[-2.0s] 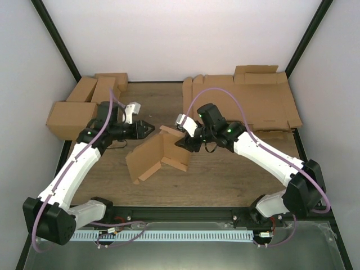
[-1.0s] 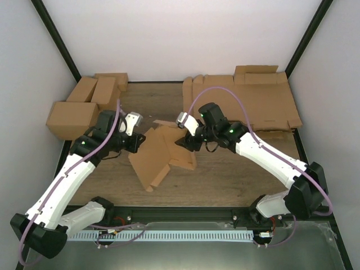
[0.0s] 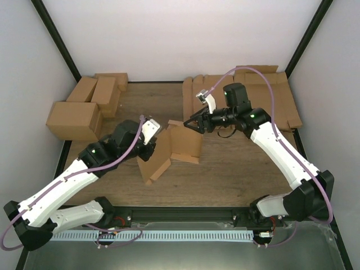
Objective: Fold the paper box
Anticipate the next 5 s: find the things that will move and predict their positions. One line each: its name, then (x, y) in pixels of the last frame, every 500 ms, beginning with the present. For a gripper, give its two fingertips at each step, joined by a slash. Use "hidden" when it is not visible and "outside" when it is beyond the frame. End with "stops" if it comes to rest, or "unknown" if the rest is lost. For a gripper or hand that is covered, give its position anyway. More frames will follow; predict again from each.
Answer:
brown cardboard folding box: (170, 148) (173, 150) (175, 151) (176, 152) (175, 154) (175, 156) (175, 156) (175, 156) (175, 158) (170, 151) (168, 148)
robot's left gripper: (155, 138)/(156, 138) (160, 140)/(160, 141) (162, 142)/(162, 142) (163, 142)/(164, 142) (164, 143)/(164, 143) (165, 143)/(165, 144) (166, 143)/(167, 143) (169, 144)/(169, 144) (168, 135)/(175, 140) (144, 119)/(162, 125) (140, 159)/(156, 157)
robot's right gripper: (185, 124)/(191, 118) (188, 125)/(193, 121) (189, 129)/(193, 126) (189, 136)/(193, 133) (187, 142)/(192, 136) (188, 143)/(194, 135) (189, 140)/(193, 134) (189, 137)/(192, 132) (188, 135)/(189, 133) (190, 139)/(191, 139) (191, 154)/(192, 154)

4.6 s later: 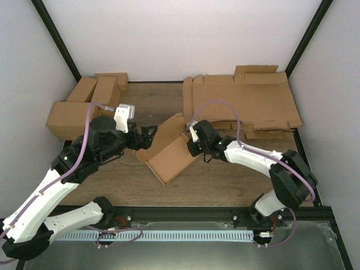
brown cardboard folding box: (168, 148) (167, 147) (167, 146) (167, 145) (169, 143) (169, 143) (169, 143) (169, 143) (169, 143) (167, 141) (164, 137)
robot's left gripper: (136, 124)/(157, 127) (141, 167)/(156, 165) (145, 171)/(159, 168) (146, 172)/(156, 169) (147, 169)/(156, 167) (140, 161)/(155, 158) (126, 137)/(142, 132) (137, 132)/(146, 130) (140, 131)/(146, 131) (145, 130)/(146, 130) (142, 126)/(142, 125)
robot's right gripper: (189, 143)/(190, 143) (191, 154)/(192, 154) (191, 154)/(191, 154) (192, 155)/(194, 154) (188, 156)/(195, 154) (186, 150)/(198, 147) (192, 125)/(204, 123) (189, 124)/(197, 122) (189, 123)/(197, 121) (189, 122)/(191, 122) (186, 121)/(186, 121)

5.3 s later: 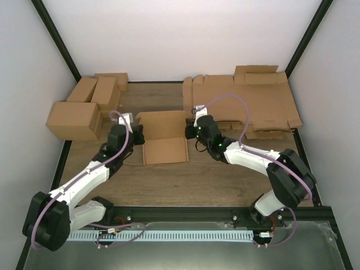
brown cardboard folding box: (164, 137) (164, 142) (162, 138) (162, 140) (161, 147) (161, 152) (160, 155) (162, 157) (164, 165) (166, 170) (168, 168)
robot's left gripper: (142, 126)/(142, 126) (142, 133)/(142, 133) (142, 134)/(143, 134) (137, 140)/(153, 133) (136, 132)/(154, 134) (148, 130)/(161, 137) (156, 130)/(164, 137) (166, 143)/(166, 143) (177, 156)/(177, 157) (179, 168)/(182, 171) (172, 162)/(186, 170)
robot's right gripper: (186, 120)/(186, 120) (184, 126)/(184, 126) (183, 127)/(183, 127) (184, 132)/(184, 132) (182, 138)/(182, 138) (181, 141)/(181, 141) (179, 140)/(179, 140) (179, 140)/(179, 140) (182, 155)/(190, 149) (196, 163)/(209, 160) (191, 148)/(199, 148)

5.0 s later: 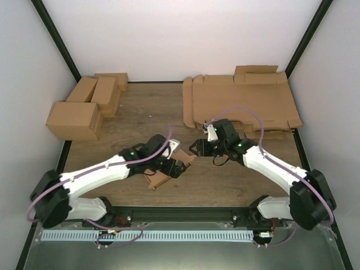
brown cardboard folding box: (168, 168) (169, 165) (167, 167) (167, 168) (168, 168) (168, 168) (169, 168) (171, 167) (175, 165) (178, 161) (176, 155)
robot's left gripper: (171, 161)/(186, 169) (145, 172)/(157, 165) (149, 181)/(155, 174) (151, 182)/(154, 178) (147, 178)/(153, 173) (142, 178)/(148, 174) (146, 181)/(151, 178) (148, 180)/(152, 177) (155, 169)/(164, 166) (156, 159)/(166, 155) (152, 152)/(161, 146)
robot's right gripper: (190, 148)/(198, 149) (183, 149)/(189, 149) (181, 156)/(186, 155) (183, 161)/(188, 161) (185, 164)/(188, 164) (185, 163)/(189, 163) (187, 161)/(192, 161) (188, 165)/(191, 164) (193, 169)/(200, 170) (192, 167)/(202, 169) (190, 156)/(201, 158)

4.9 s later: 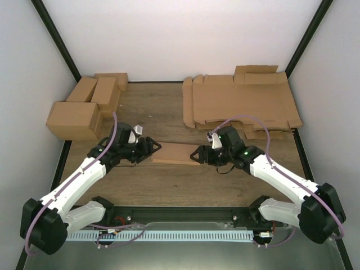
brown cardboard folding box: (176, 154) (174, 157) (173, 157) (173, 157) (174, 171) (175, 184) (177, 184) (178, 184) (178, 181) (178, 175) (177, 168)
robot's left gripper: (152, 153)/(161, 147) (149, 156)/(155, 148) (149, 159)/(154, 150) (149, 157)/(155, 145) (141, 148)/(152, 134) (144, 169)/(155, 161) (153, 187)/(164, 183) (154, 191)/(163, 186) (155, 193)/(164, 188) (153, 174)/(161, 168) (152, 169)/(159, 161)
robot's right gripper: (190, 156)/(201, 159) (190, 147)/(200, 153) (190, 147)/(198, 155) (189, 146)/(199, 155) (193, 136)/(204, 144) (195, 165)/(206, 169) (195, 185)/(204, 188) (194, 186)/(203, 189) (194, 186)/(202, 190) (193, 167)/(202, 171) (193, 155)/(201, 159)

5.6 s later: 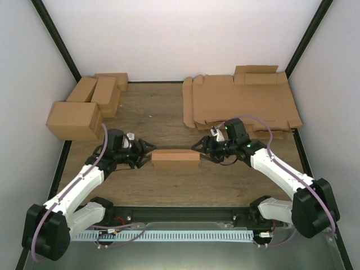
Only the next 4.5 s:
robot's left gripper: (152, 157)/(157, 147) (151, 155)/(158, 143) (147, 155)/(159, 142) (138, 147)/(150, 143) (139, 143)/(145, 145) (143, 134)/(152, 138) (144, 135)/(154, 141) (148, 143)/(156, 150) (146, 147)/(152, 153) (152, 150)/(152, 150)
robot's right gripper: (192, 148)/(200, 155) (191, 146)/(200, 153) (191, 145)/(201, 152) (197, 142)/(209, 142) (198, 150)/(204, 143) (197, 152)/(204, 145) (198, 149)/(204, 143) (199, 150)/(203, 145) (199, 152)/(203, 148) (199, 152)/(201, 150)

